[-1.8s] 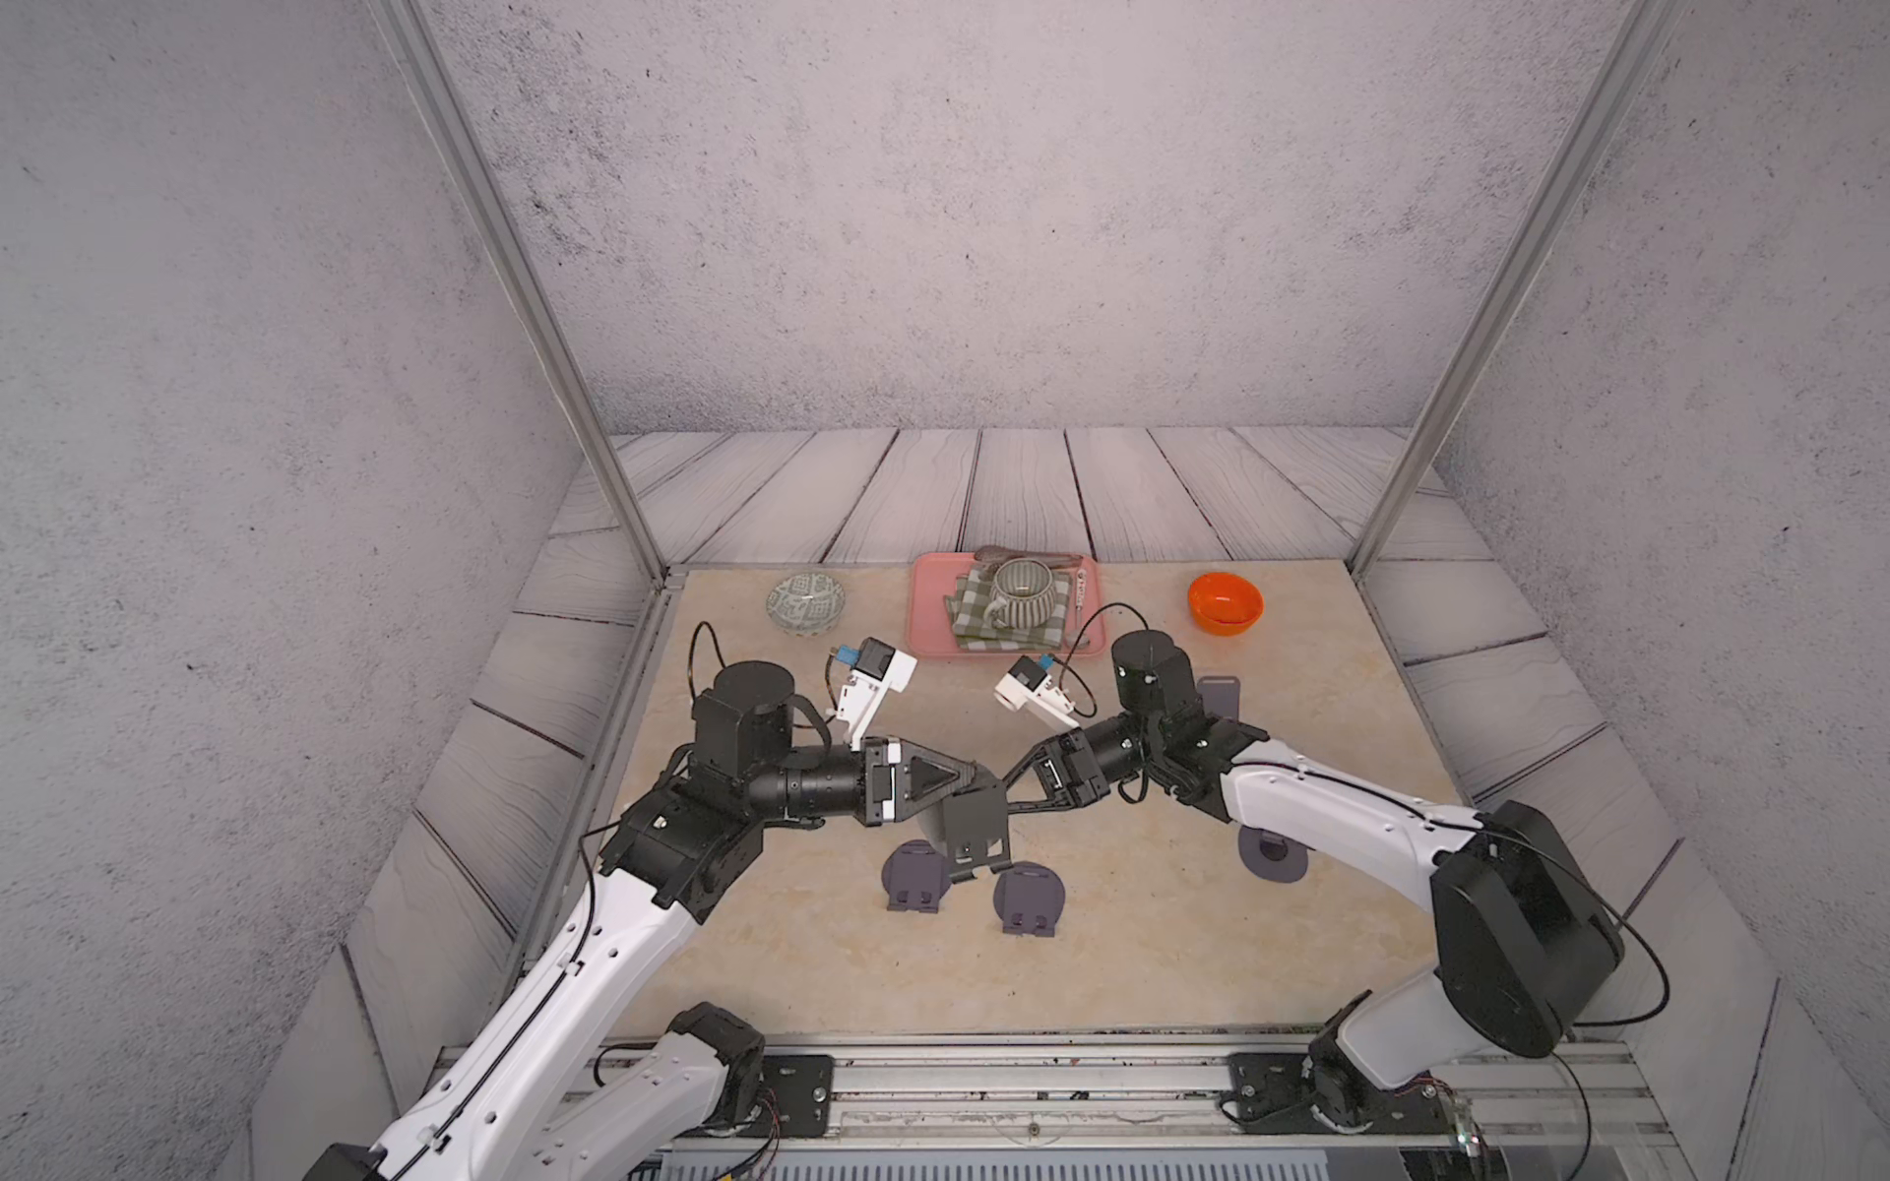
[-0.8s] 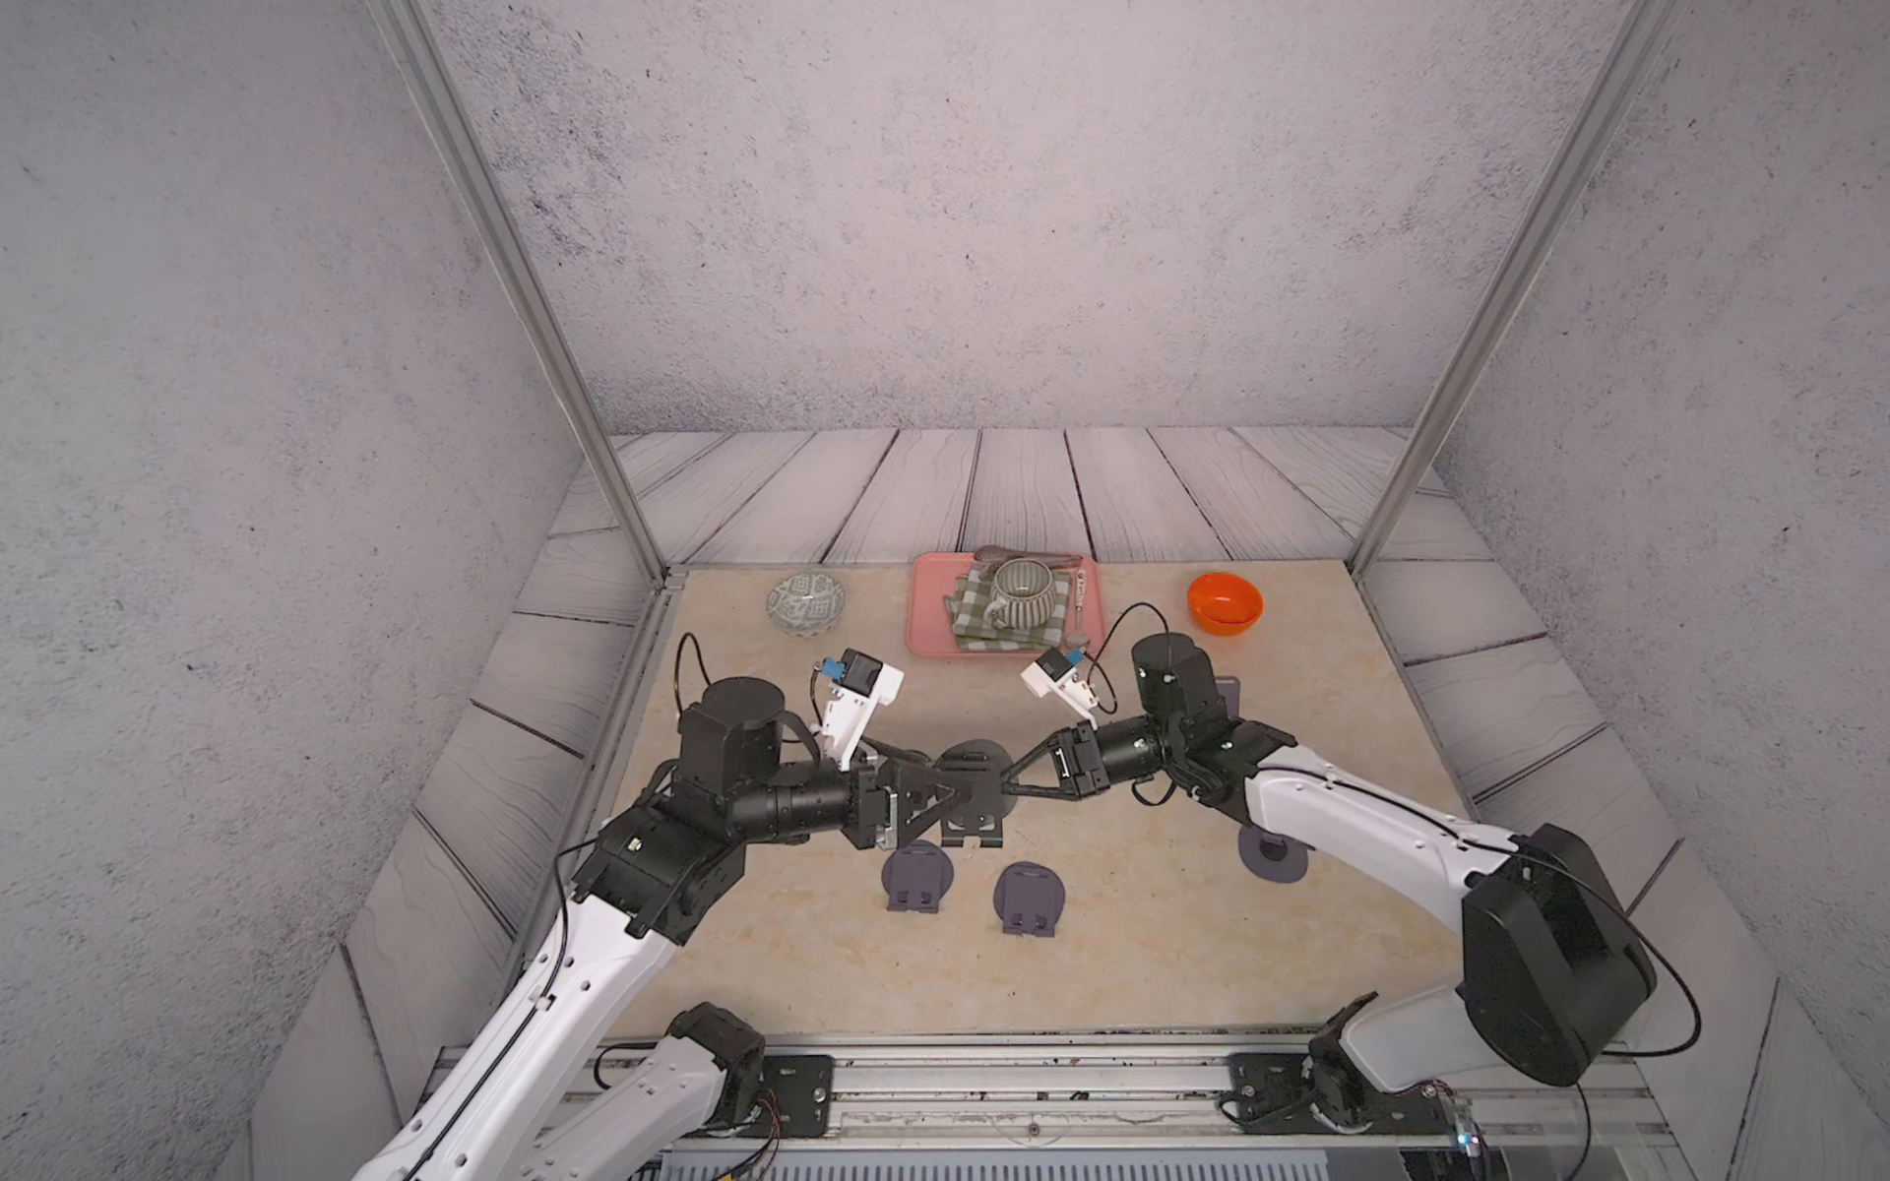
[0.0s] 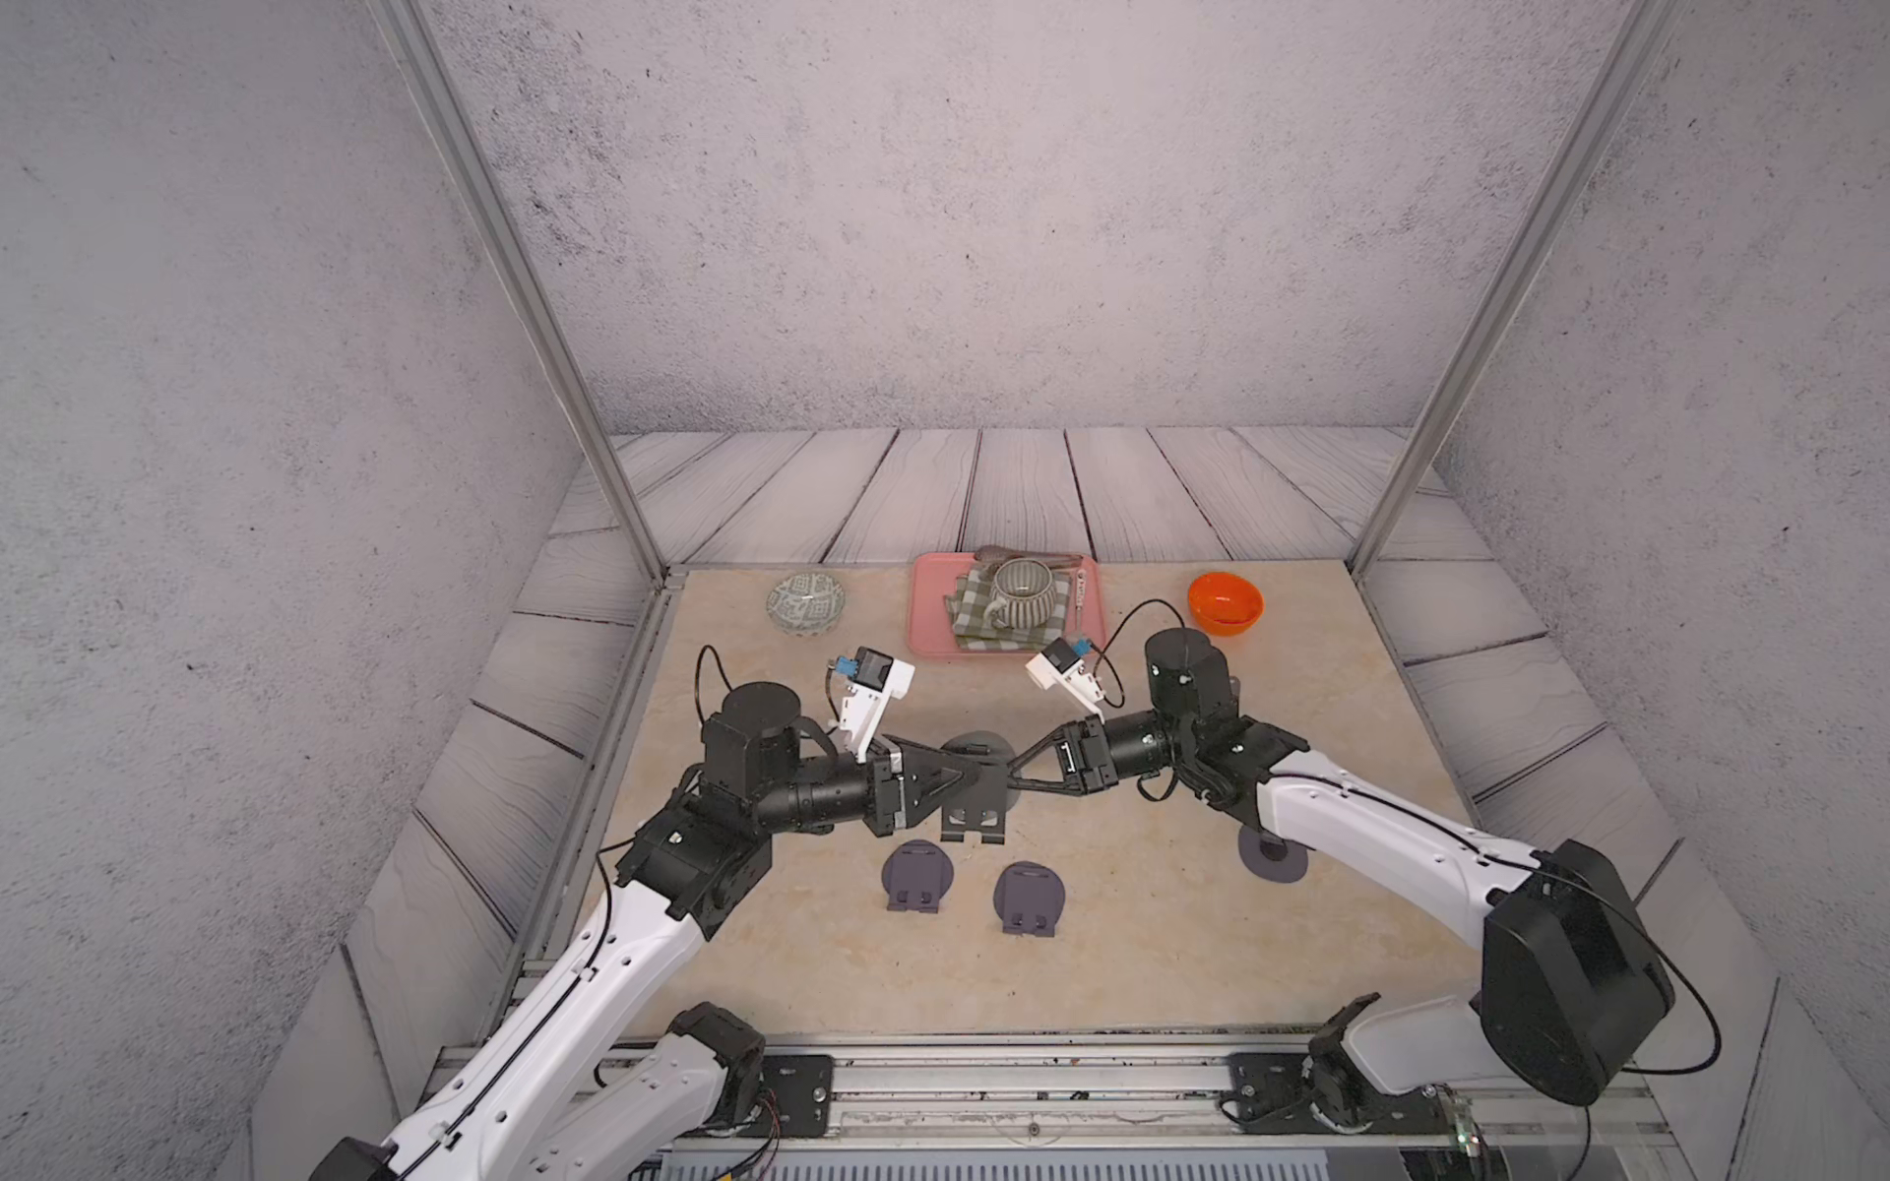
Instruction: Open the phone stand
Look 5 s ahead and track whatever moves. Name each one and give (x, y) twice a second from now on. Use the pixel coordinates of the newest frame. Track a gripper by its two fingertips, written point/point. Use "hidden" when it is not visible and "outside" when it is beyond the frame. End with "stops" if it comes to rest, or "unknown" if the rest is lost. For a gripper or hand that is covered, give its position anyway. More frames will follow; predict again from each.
dark grey phone stand: (978, 785) (981, 779) (983, 735) (986, 720) (989, 723) (989, 723) (1000, 728) (1034, 723) (1082, 704) (1110, 694) (1085, 713)
robot's left gripper: (967, 766)/(976, 772) (978, 756)/(978, 756) (989, 707)/(989, 707) (987, 679)/(987, 679) (978, 663)/(978, 663) (985, 662)/(985, 662) (1003, 691)/(1004, 691) (1032, 675)/(1032, 675) (1081, 666)/(1081, 666) (1104, 653)/(1104, 653) (1074, 684)/(1074, 684)
robot's right gripper: (1001, 778)/(1001, 778) (998, 779)/(998, 779) (1000, 747)/(1000, 747) (1007, 748)/(1007, 748) (1009, 763)/(1009, 763) (1009, 761)/(1009, 762) (1015, 774)/(1015, 774) (1050, 754)/(1051, 755) (1086, 743)/(1095, 750) (1156, 708)/(1169, 713) (1133, 689)/(1151, 700)

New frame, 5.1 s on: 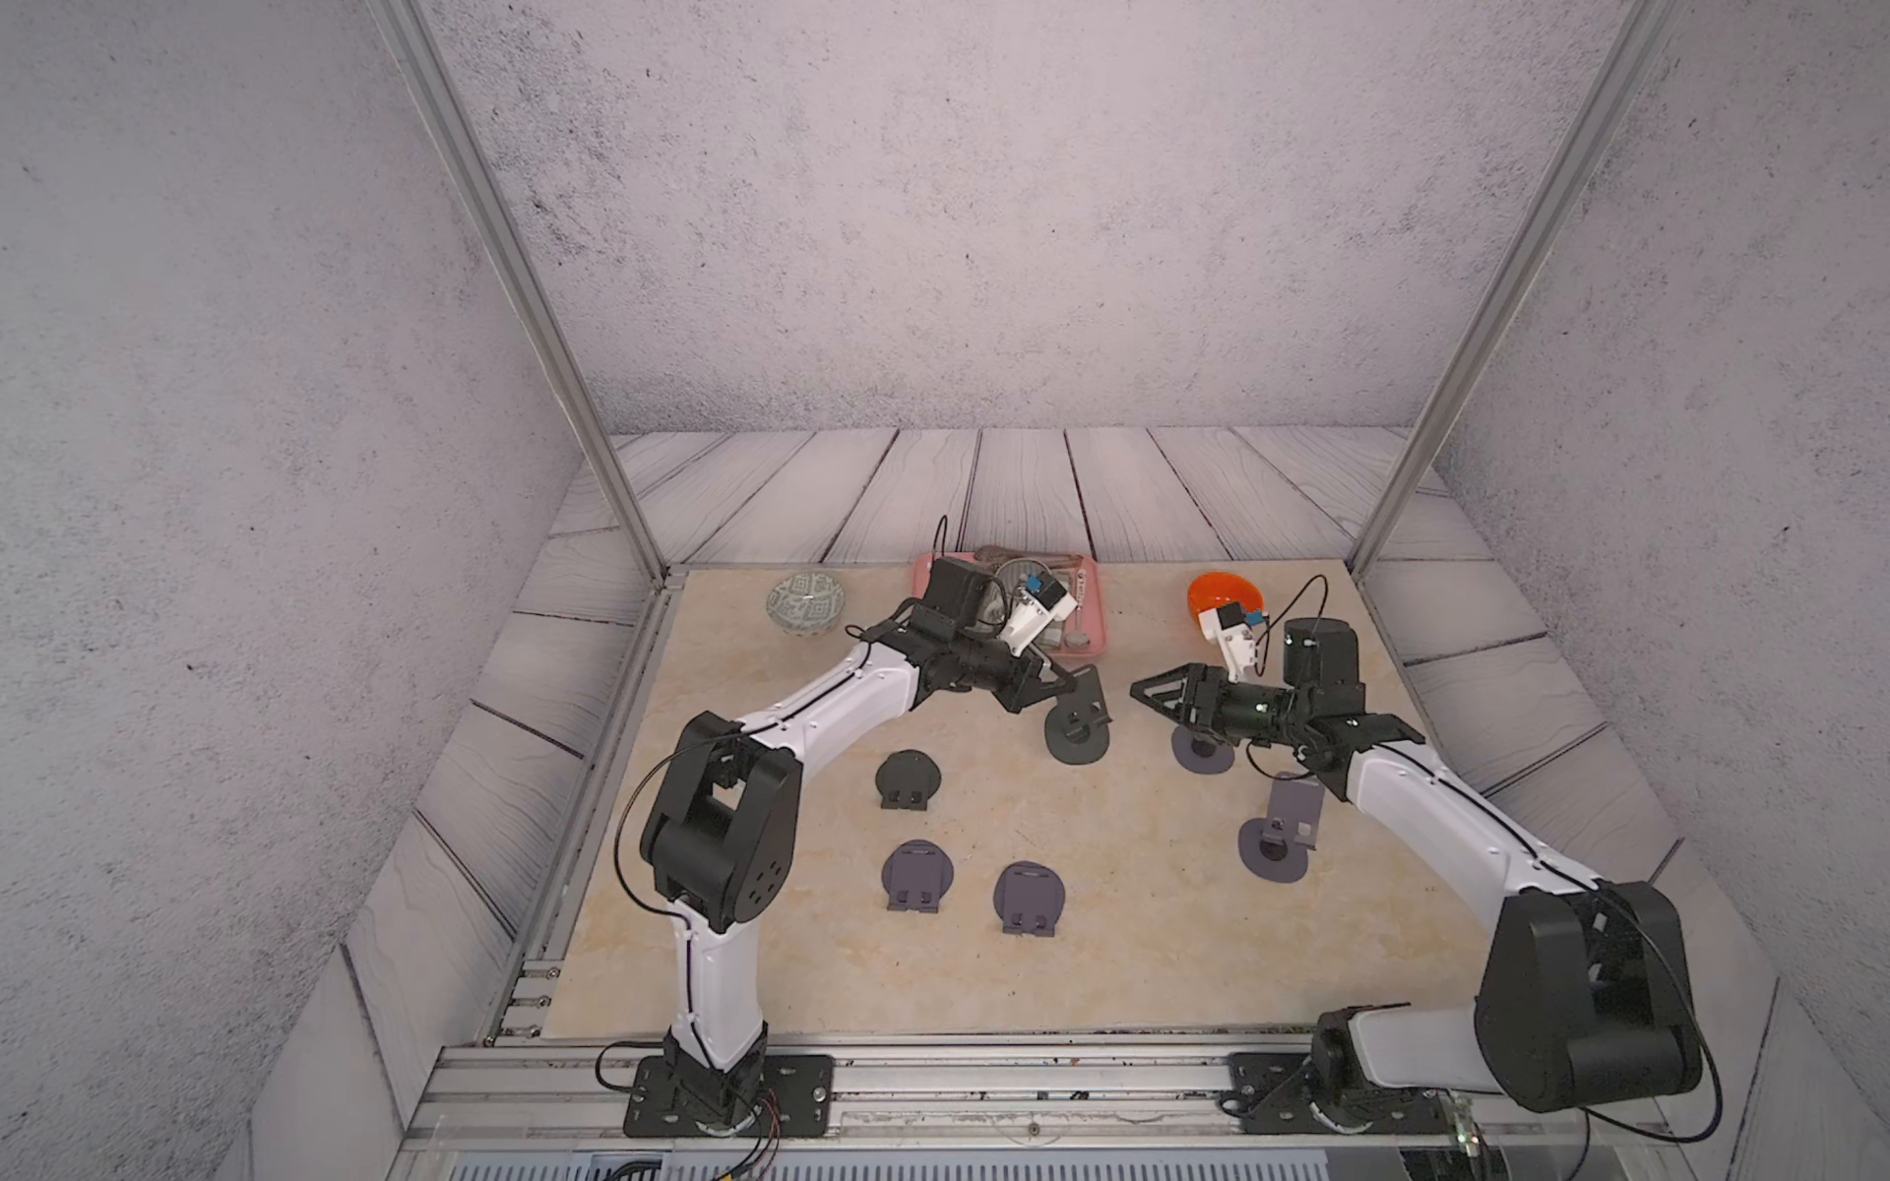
robot's left gripper: (1075, 685)/(1075, 685) (1062, 660)/(1062, 660) (1049, 660)/(1062, 669) (984, 616)/(1004, 625) (902, 717)/(927, 717) (871, 754)/(898, 749) (882, 756)/(906, 748) (893, 755)/(915, 747) (913, 766)/(931, 759) (933, 769)/(933, 769) (933, 747)/(933, 747)
robot's right gripper: (1134, 689)/(1151, 701) (1141, 686)/(1164, 697) (1144, 692)/(1164, 701) (1136, 691)/(1155, 706) (1130, 698)/(1143, 709) (1109, 715)/(1123, 723) (1098, 717)/(1113, 727) stops

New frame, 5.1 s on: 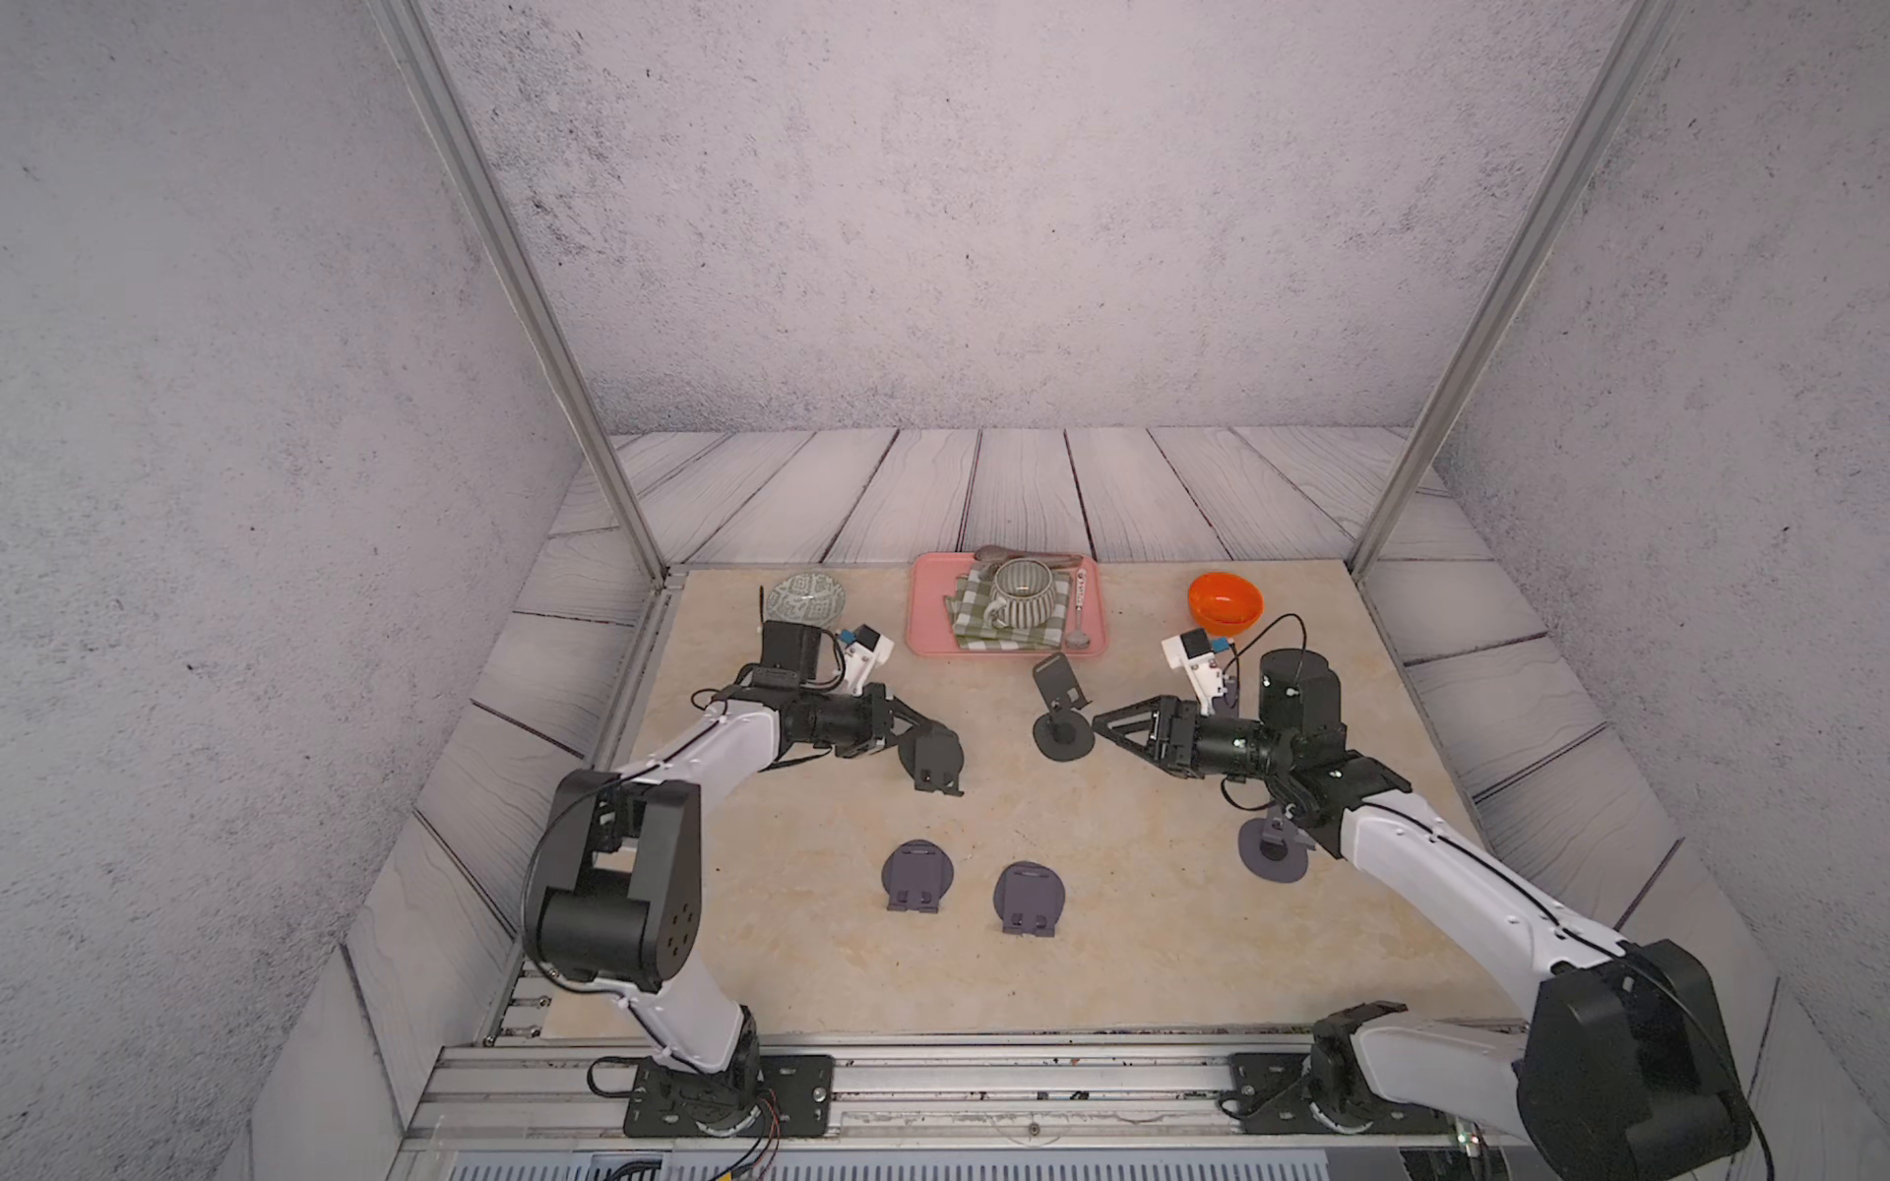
robot's left gripper: (932, 728)/(932, 728) (928, 691)/(928, 691) (927, 717)/(927, 717) (933, 728)/(933, 728) (933, 726)/(933, 726) (929, 706)/(929, 706) (925, 639)/(925, 639) (906, 658)/(906, 658) (899, 706)/(899, 706) (909, 714)/(909, 714) (929, 702)/(929, 702)
robot's right gripper: (1094, 724)/(1110, 735) (1048, 758)/(1060, 758) (995, 789)/(1005, 781) (983, 777)/(992, 771) (971, 764)/(972, 764) (956, 760)/(956, 760) (946, 762)/(946, 762) (939, 774)/(939, 774) (933, 791)/(933, 791) (936, 795)/(936, 796) (954, 773)/(956, 775)

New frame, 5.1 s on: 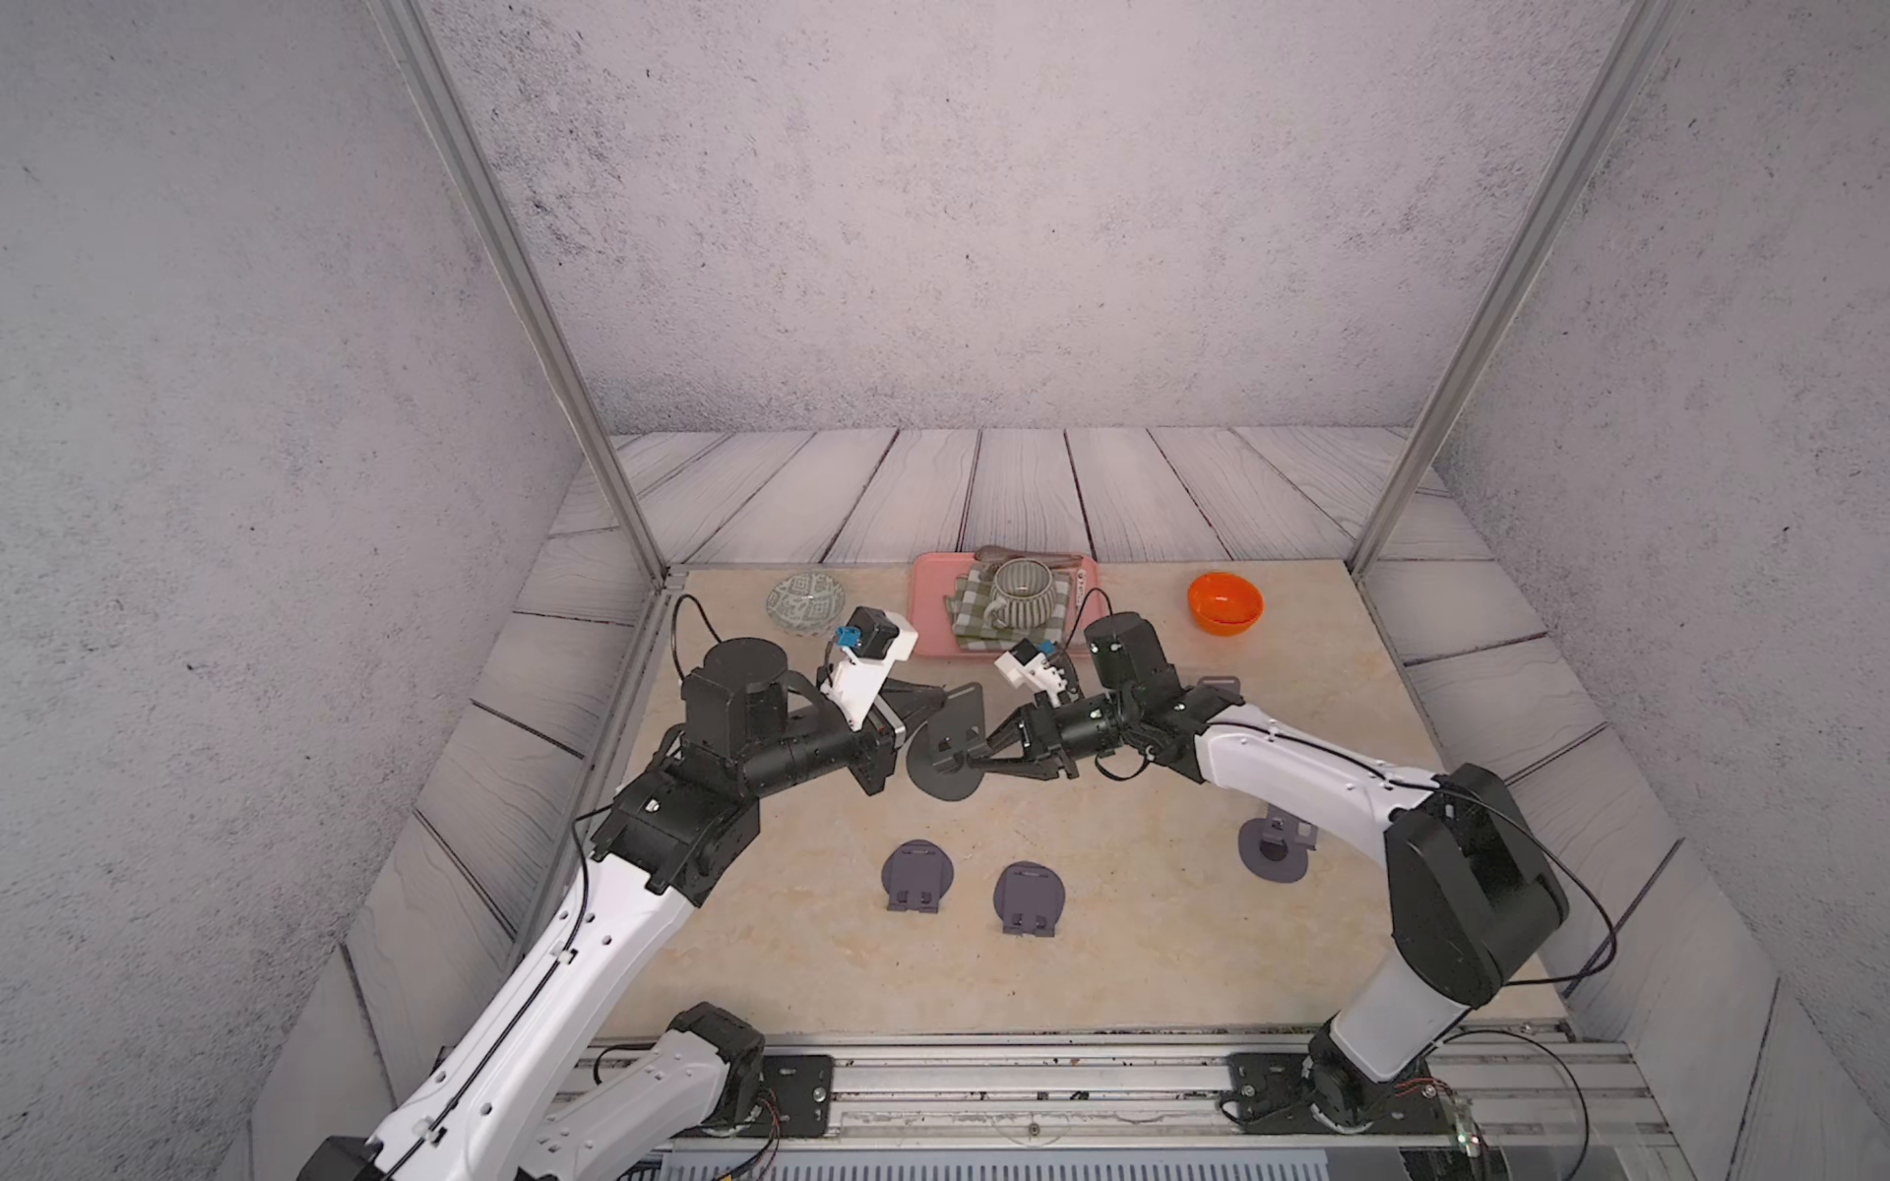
dark grey phone stand: (948, 744) (965, 730) (961, 717) (958, 719) (946, 705) stops
robot's left gripper: (943, 698)/(943, 698) (970, 676)/(970, 676) (951, 657)/(951, 657) (954, 654)/(954, 654) (920, 647)/(938, 651) (900, 596)/(924, 602) (997, 818)/(1023, 829) (1006, 863)/(1032, 873) stops
robot's right gripper: (971, 758)/(974, 762) (1056, 696)/(1063, 704) (1102, 700)/(1110, 702) (1104, 709)/(1111, 712) (1102, 709)/(1109, 712) (1118, 717)/(1126, 720) (1136, 765)/(1146, 767) (1134, 794)/(1144, 798) stops

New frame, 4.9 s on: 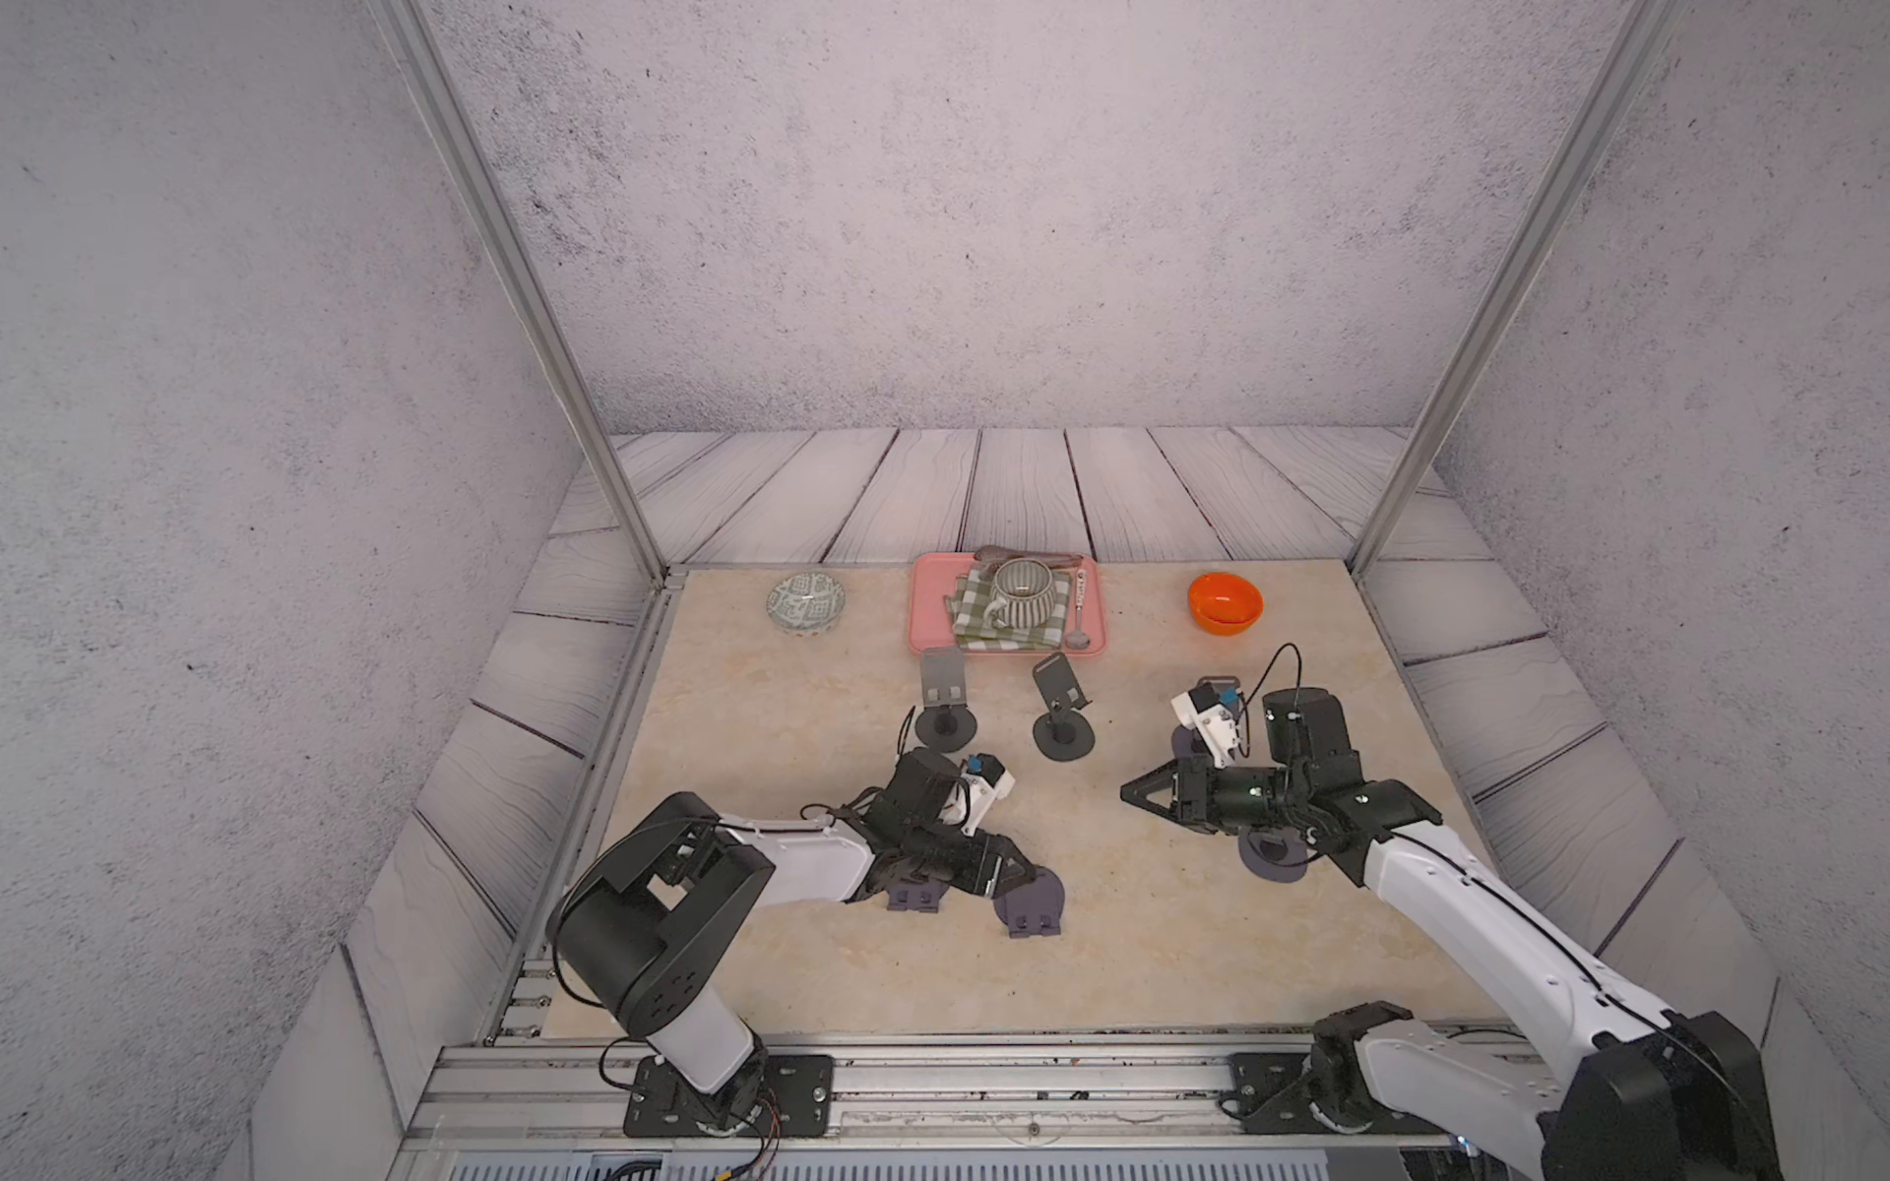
purple phone stand: (1028, 901) (1031, 901) (1032, 901) (1036, 906) (1039, 895) (1036, 797) (1031, 794) (1031, 797) (1022, 791) (1006, 781) (998, 767)
robot's left gripper: (1009, 867)/(1034, 875) (1006, 882)/(1031, 888) (1014, 886)/(1036, 891) (1027, 889)/(1035, 891) (1043, 877)/(1043, 877) (1028, 777)/(1028, 777) (1017, 771)/(1017, 771) (1017, 772)/(1017, 772) (1014, 770)/(1014, 770) (1006, 756)/(1006, 756) (1018, 714)/(1018, 714)
robot's right gripper: (1124, 791)/(1134, 795) (1123, 793)/(1133, 797) (1121, 794)/(1130, 799) (1119, 805)/(1128, 810) (1119, 810)/(1129, 815) (1108, 802)/(1117, 803) (1082, 797)/(1090, 793) (1066, 793)/(1075, 791) (1039, 793)/(1046, 791) (1024, 788)/(1024, 788) (1006, 795)/(1006, 796)

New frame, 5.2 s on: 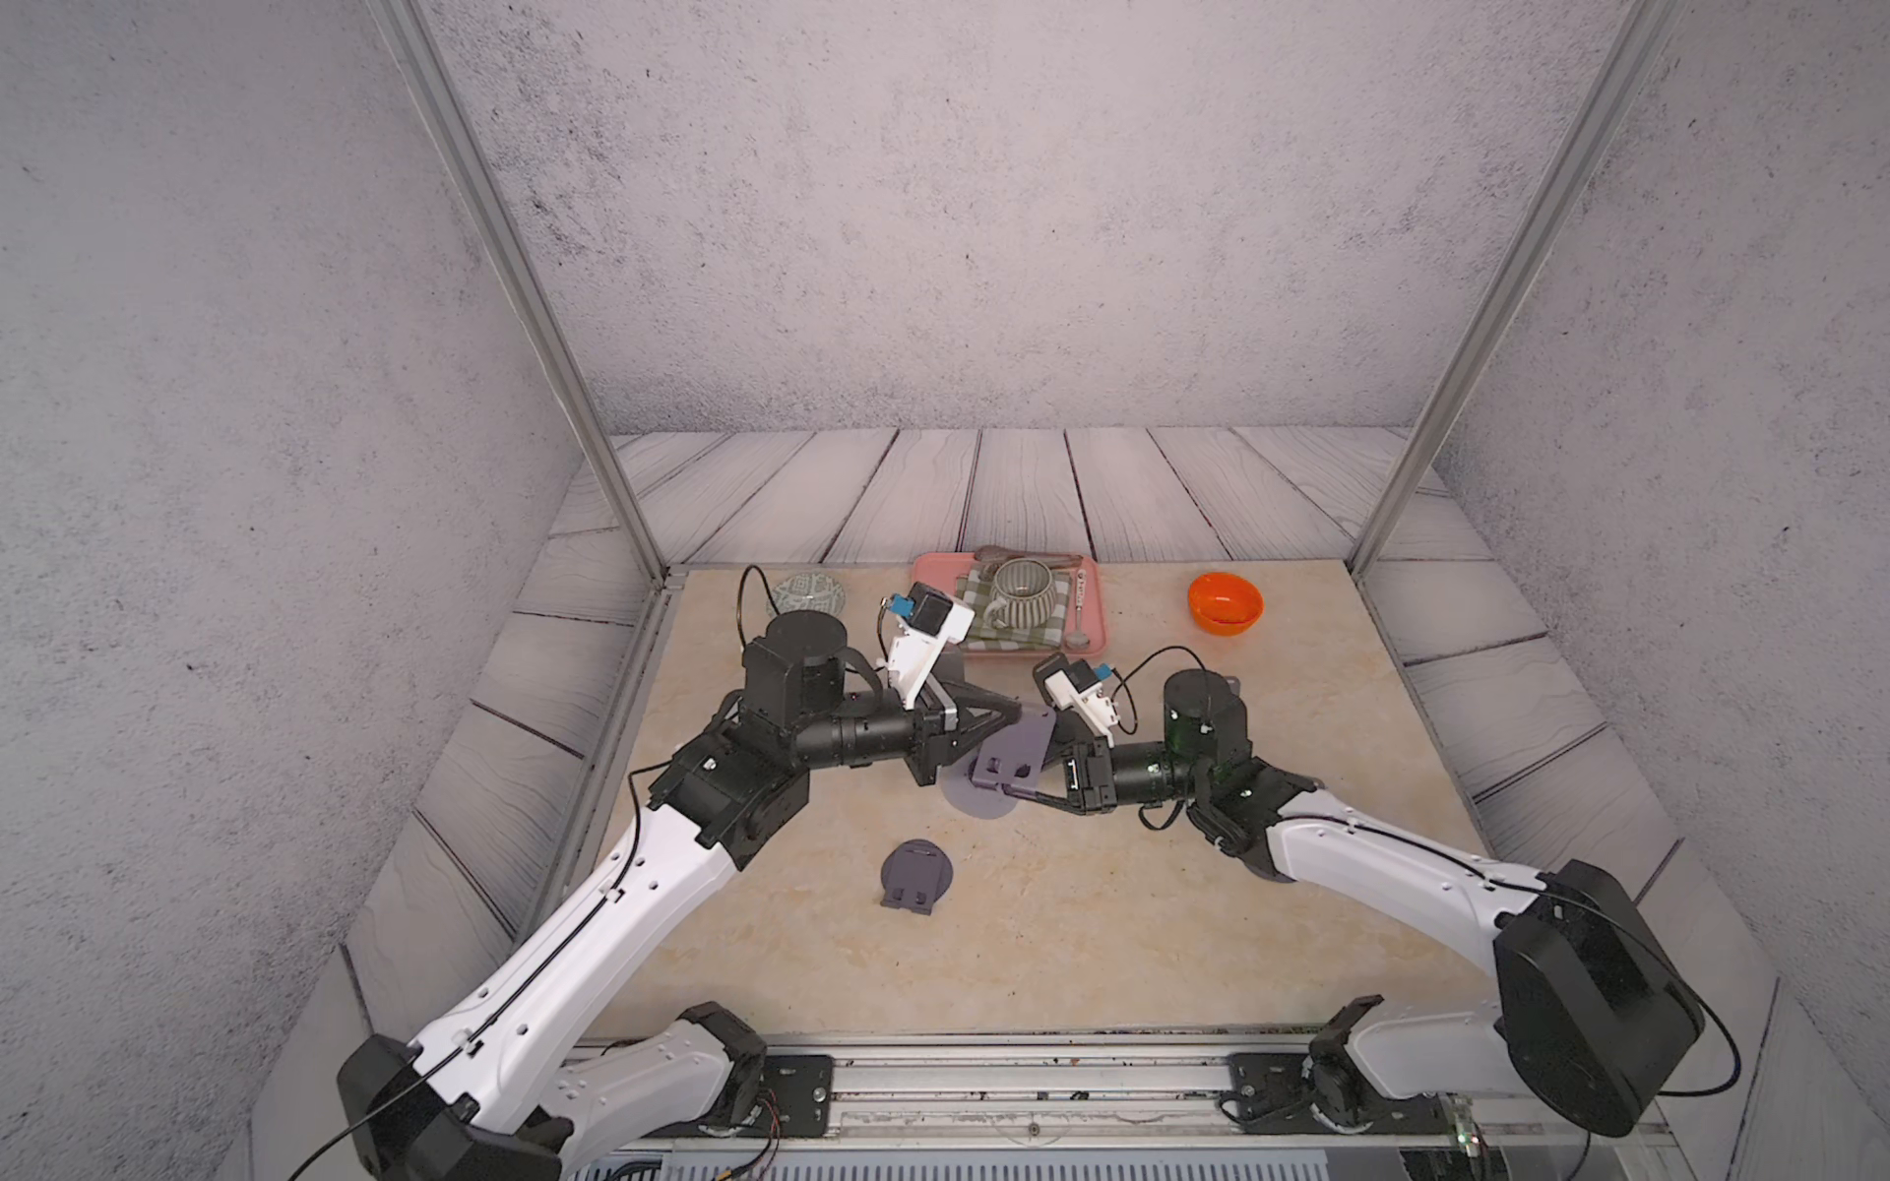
purple phone stand: (995, 762) (977, 776) (984, 789) (1031, 791) (1076, 832) (1111, 829) stops
robot's left gripper: (1015, 705)/(1015, 705) (984, 724)/(984, 724) (980, 756)/(980, 756) (1023, 752)/(1023, 752) (1083, 794)/(1083, 794) (1131, 777)/(1132, 778) (1076, 739)/(1095, 753) (942, 737)/(970, 750) (907, 840)/(938, 840) (880, 859)/(914, 853) (894, 846)/(923, 841)
robot's right gripper: (1003, 793)/(1004, 793) (985, 797)/(985, 797) (998, 810)/(999, 811) (1077, 774)/(1092, 778) (1163, 754)/(1180, 758) (1181, 774)/(1198, 779) (1171, 766)/(1186, 770) (1106, 777)/(1119, 778) (1006, 834)/(1020, 832) (987, 840)/(1001, 837) (975, 857)/(989, 855)

